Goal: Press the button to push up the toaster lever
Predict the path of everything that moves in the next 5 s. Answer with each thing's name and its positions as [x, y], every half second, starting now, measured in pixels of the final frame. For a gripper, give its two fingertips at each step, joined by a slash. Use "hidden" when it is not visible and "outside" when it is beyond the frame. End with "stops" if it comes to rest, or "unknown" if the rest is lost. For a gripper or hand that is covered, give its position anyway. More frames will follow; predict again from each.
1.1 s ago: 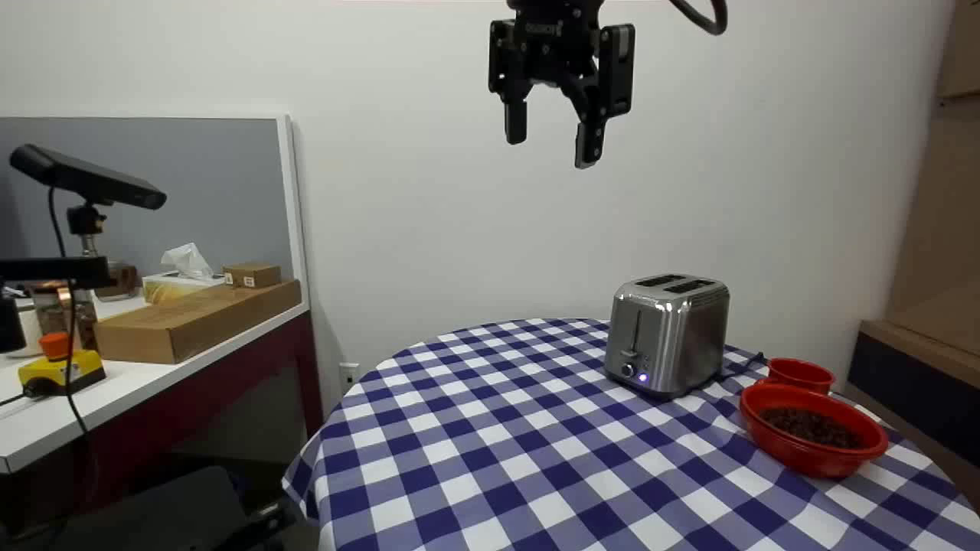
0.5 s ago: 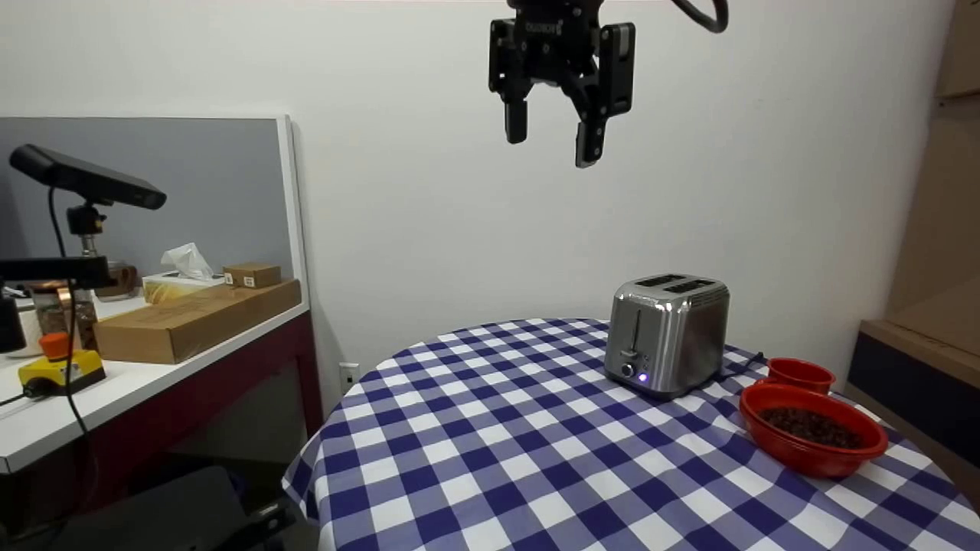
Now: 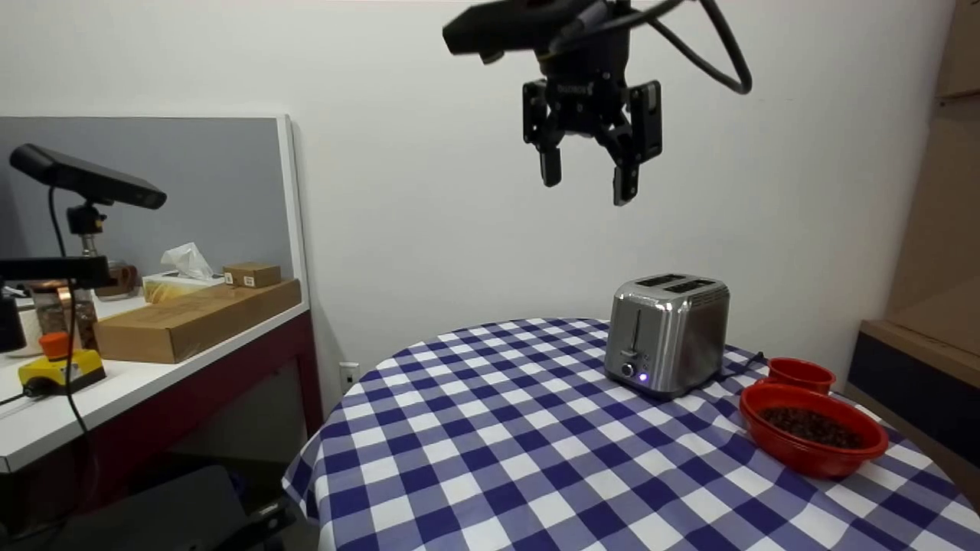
gripper: [621, 203]/[556, 187] [647, 283]/[587, 264] [667, 320]/[610, 301] [672, 354]/[615, 338] [676, 375]/[620, 360] [679, 376]/[625, 362] [685, 374]/[633, 361] [697, 381]/[645, 367] [697, 389]/[645, 374] [695, 396]/[643, 381] [693, 400]/[642, 385]

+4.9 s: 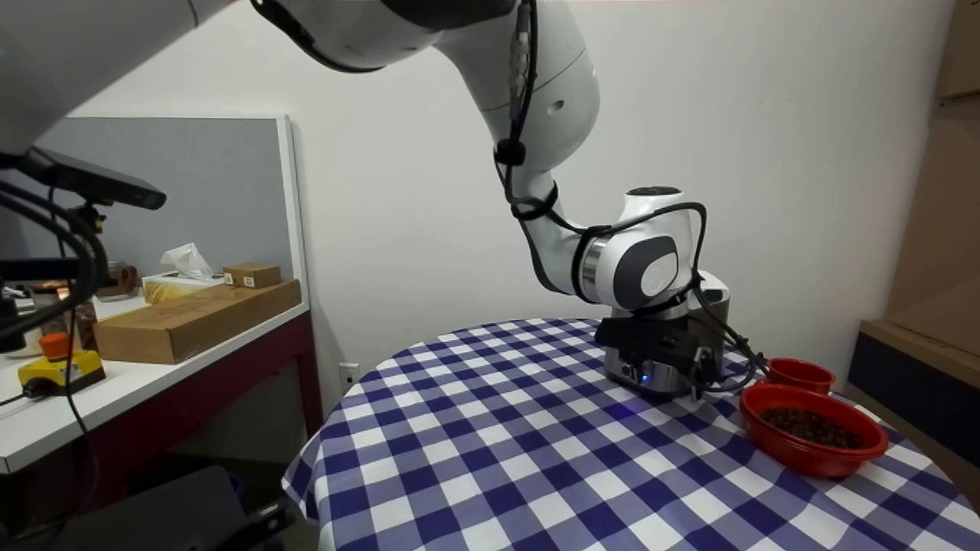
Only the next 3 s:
gripper: [694, 399]/[642, 384] [695, 396]/[644, 382] [690, 399]/[640, 384] [661, 382]/[615, 361] [656, 335]/[609, 316] [613, 289]/[565, 269] [572, 248]/[517, 226]

